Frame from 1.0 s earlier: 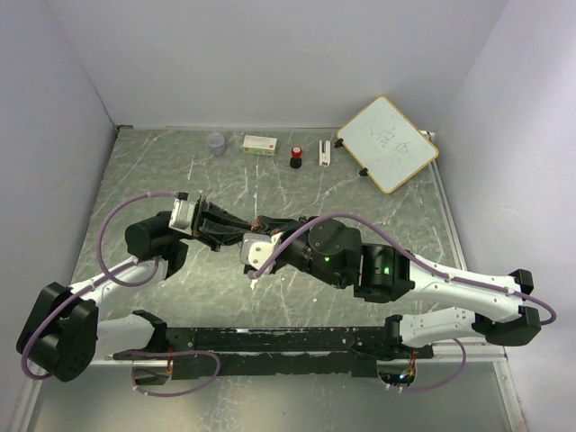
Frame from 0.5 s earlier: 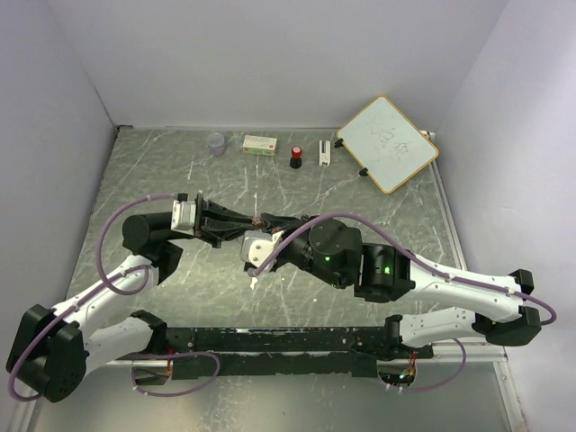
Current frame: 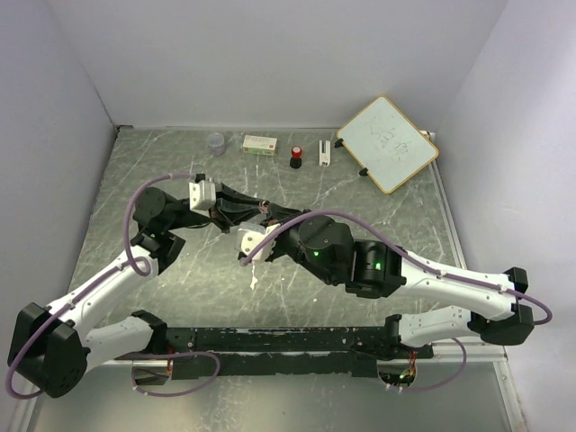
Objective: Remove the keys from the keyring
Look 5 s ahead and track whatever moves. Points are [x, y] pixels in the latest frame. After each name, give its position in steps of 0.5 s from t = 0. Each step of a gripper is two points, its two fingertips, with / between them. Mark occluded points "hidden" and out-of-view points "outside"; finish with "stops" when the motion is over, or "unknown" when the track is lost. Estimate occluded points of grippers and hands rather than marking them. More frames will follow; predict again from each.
metal keyring with keys: [262, 217] [260, 217] [256, 218] [246, 214] [240, 211] [241, 213] [250, 219] stops
key with red tag: [265, 206] hidden hidden hidden hidden hidden hidden hidden [301, 207] stops
robot's left gripper: [268, 203]/[268, 204] [266, 202]/[266, 203] [258, 204]/[258, 205] [243, 193]/[243, 194] [240, 178]/[240, 178] [246, 189]/[246, 189] [253, 196]/[253, 196] [252, 197]/[258, 199] [239, 184]/[253, 190] [220, 176]/[243, 185] [198, 181]/[224, 186]
robot's right gripper: [266, 208]/[267, 206] [261, 211]/[261, 210] [254, 217]/[254, 215] [244, 254]/[244, 252] [267, 228]/[267, 227] [318, 172]/[319, 172] [314, 186]/[314, 185] [305, 200]/[306, 200] [299, 204]/[307, 200] [306, 186]/[334, 178] [354, 173]/[388, 179]

